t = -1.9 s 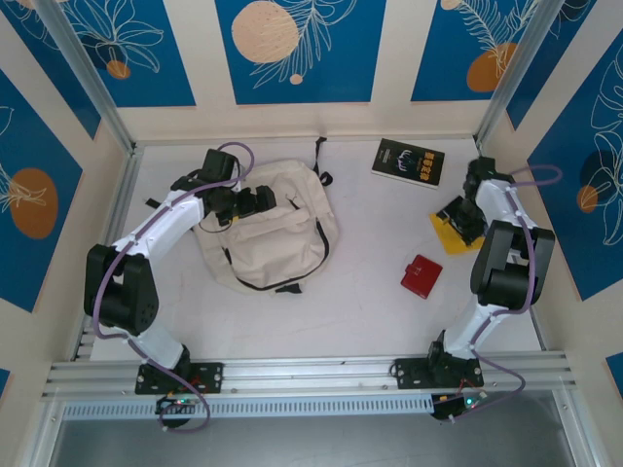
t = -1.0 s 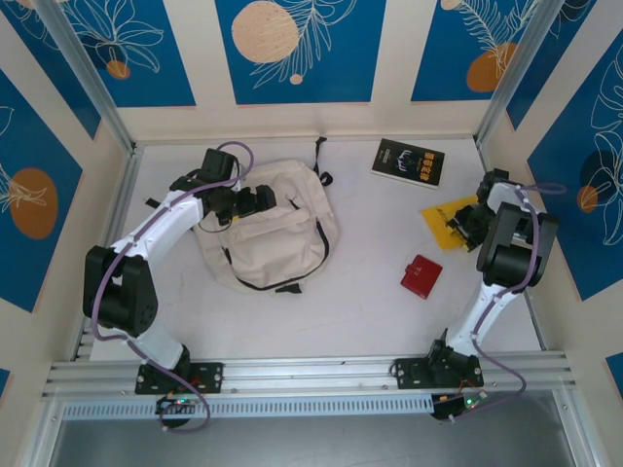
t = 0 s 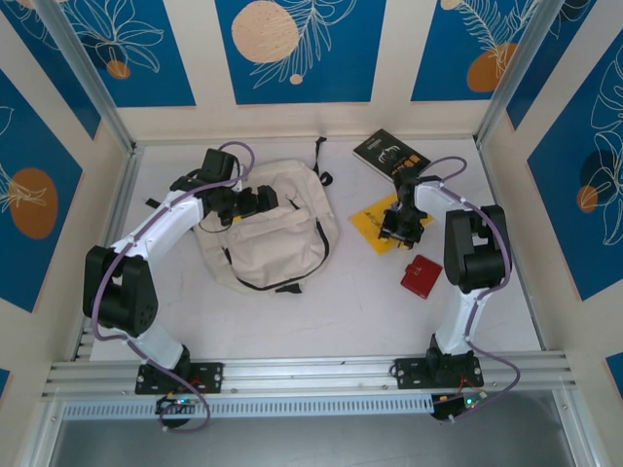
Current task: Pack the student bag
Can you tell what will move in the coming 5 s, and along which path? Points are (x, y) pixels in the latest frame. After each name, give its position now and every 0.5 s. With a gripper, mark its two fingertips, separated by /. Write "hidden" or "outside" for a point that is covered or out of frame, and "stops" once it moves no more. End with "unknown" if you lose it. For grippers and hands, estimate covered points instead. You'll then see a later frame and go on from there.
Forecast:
yellow book: (391, 221) (391, 221) (390, 222) (388, 224) (379, 243) (370, 262) (366, 270) (365, 270) (361, 269) (359, 267) (357, 246)
robot's left gripper: (244, 216)/(273, 205) (250, 217)/(280, 207) (253, 218)/(283, 209) (253, 218)/(283, 209) (254, 218)/(284, 210) (282, 228)/(310, 223) (324, 260)/(343, 259) (335, 268)/(349, 269) (334, 271)/(345, 272) (334, 270)/(343, 271) (310, 225)/(338, 223)
robot's right gripper: (386, 241)/(399, 246) (374, 201)/(393, 209) (362, 199)/(380, 205) (366, 208)/(378, 212) (350, 243)/(363, 246) (346, 254)/(364, 260) (377, 268)/(395, 276) (376, 270)/(393, 277) (372, 270)/(387, 277) (372, 268)/(376, 269) (379, 246)/(381, 247)

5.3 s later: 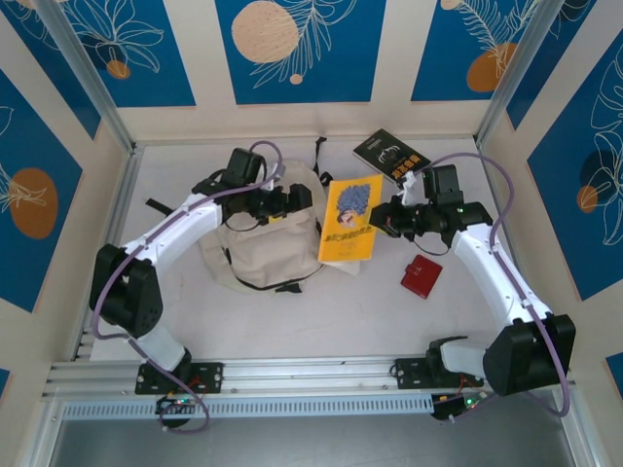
yellow book: (349, 220) (333, 211) (316, 205) (298, 188) (284, 168) (280, 163) (280, 165) (304, 174) (363, 189) (396, 205) (395, 207)
robot's left gripper: (287, 215)/(313, 205) (304, 214)/(318, 200) (306, 203)/(308, 201) (281, 184)/(283, 181) (269, 168)/(270, 165) (269, 165)/(270, 162) (267, 168)/(268, 165) (262, 186)/(270, 170) (264, 222)/(291, 219) (281, 252)/(307, 257) (296, 254)/(314, 259)
robot's right gripper: (366, 221)/(368, 222) (345, 208)/(346, 209) (344, 205)/(350, 213) (337, 220)/(349, 240) (310, 203)/(313, 229) (298, 179)/(296, 206) (299, 184)/(296, 199) (308, 194)/(307, 198) (377, 198)/(378, 202) (400, 218)/(402, 222) (400, 221)/(401, 225)

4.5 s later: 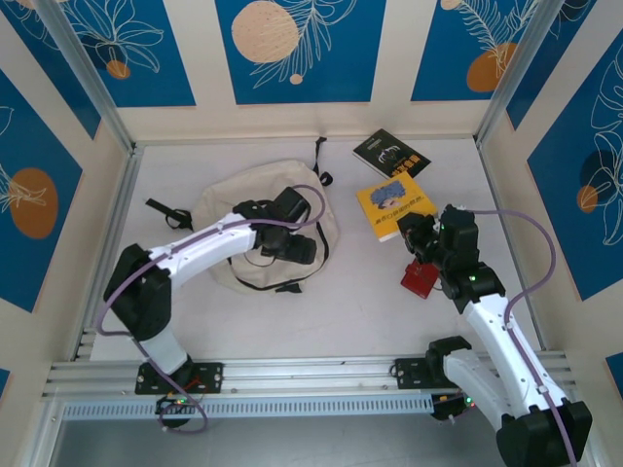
yellow book: (396, 205) (395, 207) (388, 215) (377, 227) (349, 235) (325, 236) (302, 236) (288, 227) (281, 227) (278, 227) hidden
robot's left gripper: (282, 252)/(307, 257) (297, 254)/(314, 259) (302, 253)/(302, 253) (292, 214)/(293, 214) (304, 196)/(304, 196) (306, 200)/(306, 200) (306, 199)/(307, 199) (304, 194)/(304, 194) (302, 192)/(302, 192) (297, 189)/(297, 189) (292, 186)/(292, 186)
robot's right gripper: (400, 218)/(402, 222) (400, 221)/(401, 225) (400, 221)/(402, 225) (390, 235)/(392, 238) (357, 258)/(360, 261) (333, 250)/(336, 252) (310, 246)/(313, 248) (292, 228)/(295, 231) (281, 223)/(283, 225) (275, 216)/(277, 219) (282, 220)/(292, 236)

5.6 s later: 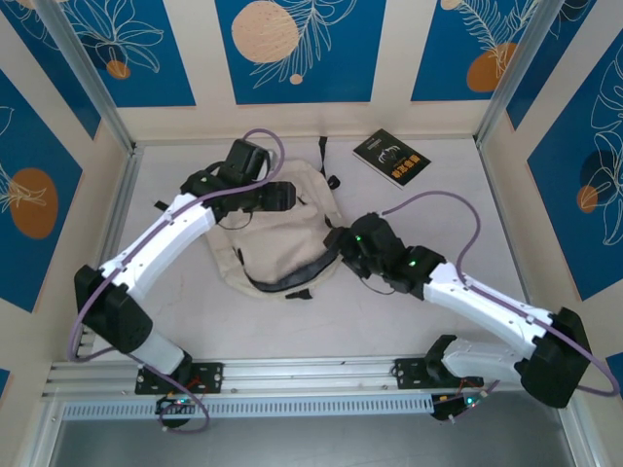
black book: (391, 158) (391, 158) (391, 158) (391, 158) (390, 158) (386, 170) (383, 183) (384, 193) (385, 203) (386, 212) (394, 223)
robot's left gripper: (264, 197)/(289, 197) (222, 208)/(258, 203) (216, 210)/(252, 205) (216, 210)/(251, 205) (215, 211)/(249, 205) (216, 212)/(250, 205) (218, 213)/(252, 206) stops
robot's right gripper: (330, 240)/(345, 252) (395, 187)/(411, 206) (408, 173)/(417, 188) (403, 174)/(410, 189) (401, 168)/(407, 180) (402, 175)/(403, 178) (400, 196)/(400, 196) (412, 221)/(416, 224) (364, 191)/(386, 195) (350, 202)/(366, 205) (358, 215)/(371, 216)

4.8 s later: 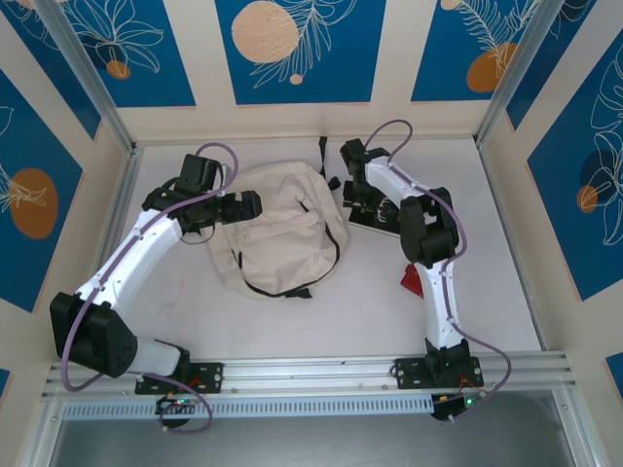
black book: (387, 213) (404, 237) (405, 248) (405, 248) (405, 248) (405, 248) (403, 248) (388, 259) (371, 277) (367, 282) (367, 282)
red wallet: (422, 276) (424, 283) (427, 293) stops
robot's left gripper: (222, 215)/(255, 208) (222, 215)/(255, 208) (223, 214)/(256, 206) (223, 214)/(256, 207) (223, 215)/(256, 208) (223, 216)/(256, 208) (223, 216)/(256, 208) (227, 217)/(259, 210) (251, 227)/(278, 223) (314, 254)/(334, 257) (334, 272)/(352, 277)
robot's right gripper: (353, 207)/(367, 209) (369, 240)/(383, 240) (373, 209)/(393, 216) (390, 218)/(407, 228) (396, 225)/(417, 237) (394, 224)/(415, 240) (394, 225)/(411, 238) (371, 238)/(388, 245) (347, 269)/(364, 273) (375, 277)/(394, 290) (379, 280)/(396, 294)

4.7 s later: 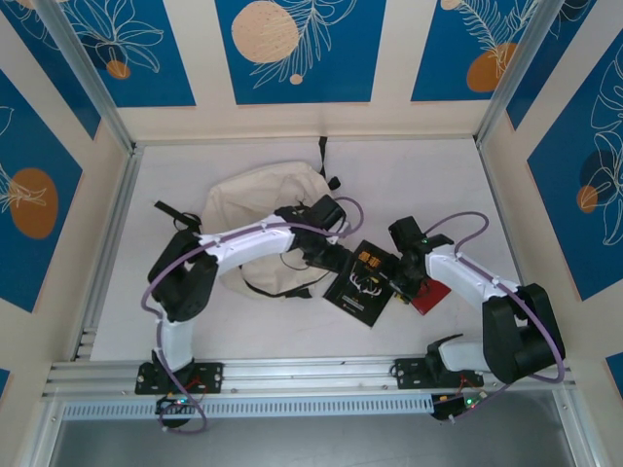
black book: (367, 282) (367, 282) (364, 280) (367, 273) (385, 257) (370, 256) (356, 256) (348, 255) stops
robot's left gripper: (329, 266)/(348, 271) (334, 273)/(350, 277) (337, 273)/(347, 276) (333, 257)/(352, 262) (282, 217)/(308, 210) (244, 220)/(271, 207) (243, 233)/(270, 221) (276, 250)/(300, 243) (303, 252)/(322, 250) (312, 252)/(330, 251) (314, 262)/(330, 261)
robot's right gripper: (378, 280)/(396, 294) (378, 282)/(394, 295) (381, 285)/(388, 291) (386, 266)/(386, 267) (372, 215)/(372, 215) (310, 202)/(311, 202) (324, 223)/(346, 230) (336, 250)/(357, 257) (341, 245)/(367, 255) (365, 265)/(383, 273) (358, 266)/(372, 274)

